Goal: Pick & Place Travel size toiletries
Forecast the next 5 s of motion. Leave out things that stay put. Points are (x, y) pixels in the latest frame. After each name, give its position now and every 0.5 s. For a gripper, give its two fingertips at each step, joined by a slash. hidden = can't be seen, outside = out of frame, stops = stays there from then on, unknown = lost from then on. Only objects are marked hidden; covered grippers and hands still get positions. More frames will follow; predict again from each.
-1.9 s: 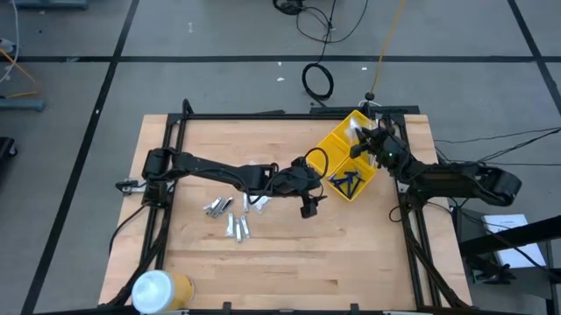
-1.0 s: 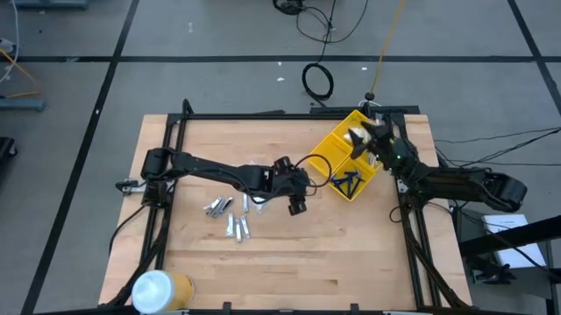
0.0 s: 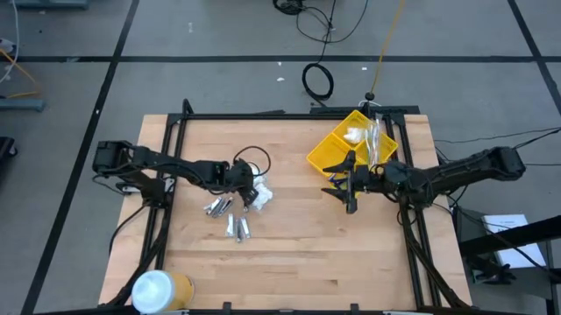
white plastic packet: (255, 173) (255, 173) (255, 171) (279, 165) (287, 175) (286, 175) (287, 175) (293, 167) (299, 157) hidden hidden
robot's left gripper: (244, 179)/(252, 186) (243, 176)/(250, 183) (249, 177)/(250, 177) (277, 176)/(277, 176) (284, 183)/(284, 183) (284, 185)/(284, 185) (284, 184)/(284, 185) (288, 184)/(291, 193) (293, 180)/(296, 201) (289, 170)/(295, 189) (288, 172)/(293, 191)
robot's right gripper: (322, 186)/(322, 169) (320, 192)/(320, 177) (320, 192)/(321, 177) (320, 191)/(321, 178) (306, 183)/(308, 170) (287, 178)/(289, 168) (289, 173)/(289, 173) (291, 165)/(291, 165) (324, 132)/(324, 132) (353, 119)/(353, 119) (343, 131)/(343, 130)

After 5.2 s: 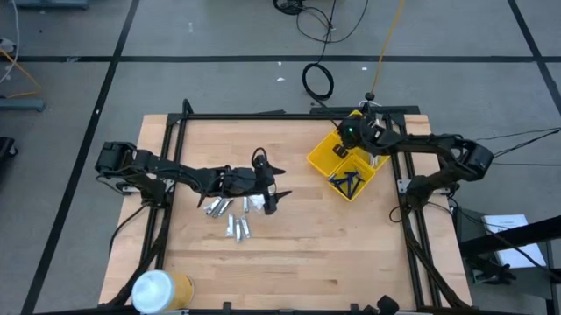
white plastic packet: (260, 197) (260, 197) (260, 197) (260, 197) (260, 197) (261, 197) (262, 197) (271, 192) (288, 181) (294, 184) (292, 189)
robot's left gripper: (287, 172)/(292, 191) (285, 173)/(291, 192) (285, 171)/(291, 190) (284, 172)/(290, 190) (276, 182)/(282, 199) (257, 180)/(266, 195) (256, 185)/(264, 199) (265, 193)/(266, 195) (296, 178)/(297, 181) (292, 186)/(293, 186) (290, 187)/(291, 187)
robot's right gripper: (343, 132)/(344, 130) (337, 136)/(347, 127) (348, 129)/(358, 123) (348, 132)/(357, 127) (336, 133)/(343, 126) (330, 149)/(333, 141) (327, 161)/(329, 150) (327, 162)/(328, 151) (319, 182)/(320, 171) (314, 189)/(316, 177) (293, 206)/(293, 193)

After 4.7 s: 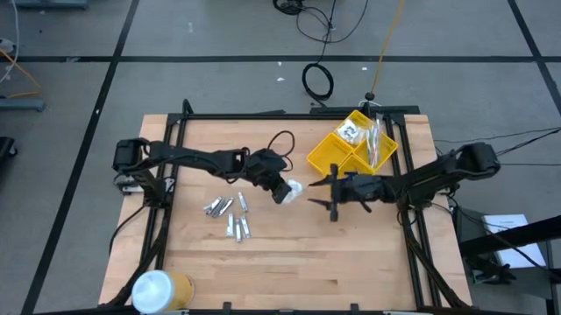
white plastic packet: (292, 190) (292, 188) (293, 188) (294, 190) (296, 191) (297, 192) (333, 144) (350, 128) stops
robot's left gripper: (291, 189)/(291, 189) (291, 187)/(292, 187) (291, 186)/(292, 187) (298, 182)/(299, 186) (297, 168)/(300, 179) (303, 167)/(305, 179) (300, 177)/(302, 190) stops
robot's right gripper: (308, 198)/(308, 185) (288, 206)/(289, 194) (287, 200)/(287, 196) (287, 201)/(287, 200) (294, 206)/(294, 206) (303, 189)/(303, 189) (342, 123)/(342, 123) (354, 129)/(354, 129) (353, 136)/(353, 136) (349, 134)/(356, 129) (350, 128)/(357, 124)

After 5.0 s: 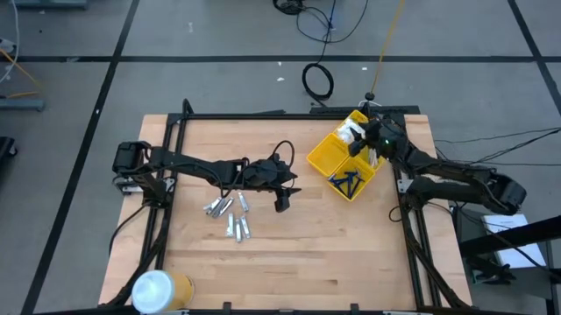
robot's left gripper: (299, 177)/(301, 189) (298, 178)/(301, 190) (297, 178)/(300, 190) (297, 178)/(300, 190) (281, 174)/(285, 185) (224, 184)/(234, 192) (207, 199)/(217, 205) (207, 200)/(217, 205) (203, 203)/(214, 207) (209, 204)/(210, 205) (233, 191)/(234, 192)
robot's right gripper: (350, 128)/(357, 124) (348, 133)/(348, 133) (353, 139)/(353, 139) (352, 131)/(352, 131) (339, 134)/(340, 132) (322, 177)/(321, 167) (326, 200)/(321, 184) stops

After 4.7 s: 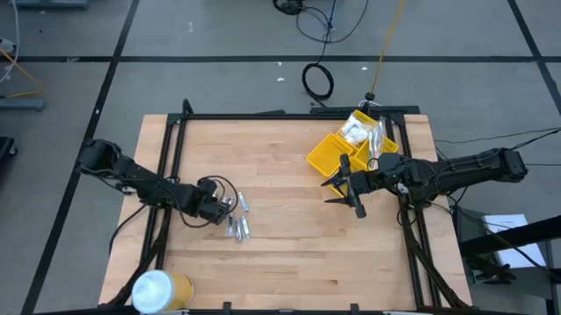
small silver tube: hidden hidden (293, 183) (293, 186) (293, 188) (293, 188) (293, 188) (293, 180) (295, 168) hidden (323, 160)
robot's left gripper: (211, 200)/(213, 201) (258, 185)/(259, 187) (293, 184)/(293, 186) (295, 186)/(295, 188) (294, 188)/(295, 190) (295, 188)/(295, 190) (295, 189)/(295, 191) (293, 184)/(295, 191) (286, 169)/(294, 189) (252, 165)/(264, 177) (238, 168)/(250, 177)
robot's right gripper: (326, 200)/(322, 186) (321, 198)/(318, 184) (306, 194)/(305, 180) (294, 193)/(293, 180) (294, 191)/(294, 178) (293, 191)/(294, 177) (289, 188)/(289, 183) (289, 190)/(289, 187) (292, 169)/(292, 167) (323, 148)/(324, 146) (323, 153)/(328, 148)

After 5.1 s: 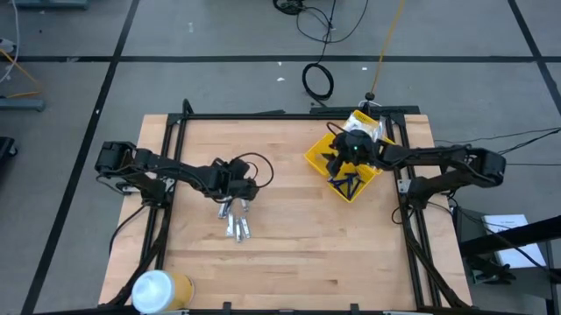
small silver tube: (224, 209) hidden hidden hidden hidden hidden (276, 182) (303, 187) stops
robot's left gripper: (238, 168)/(250, 177) (224, 189)/(235, 196) (214, 206)/(225, 211) (209, 208)/(218, 212) (216, 210)/(221, 213) (224, 202)/(226, 203) (270, 186)/(271, 187) (300, 189)/(300, 190) stops
robot's right gripper: (323, 154)/(328, 147) (323, 150)/(329, 140) (322, 154)/(327, 144) (321, 157)/(326, 147) (321, 158)/(326, 147) (318, 171)/(321, 158) (314, 191)/(315, 177) (303, 187)/(304, 172) (298, 194)/(297, 179) (301, 201)/(299, 186) (301, 195)/(300, 181)

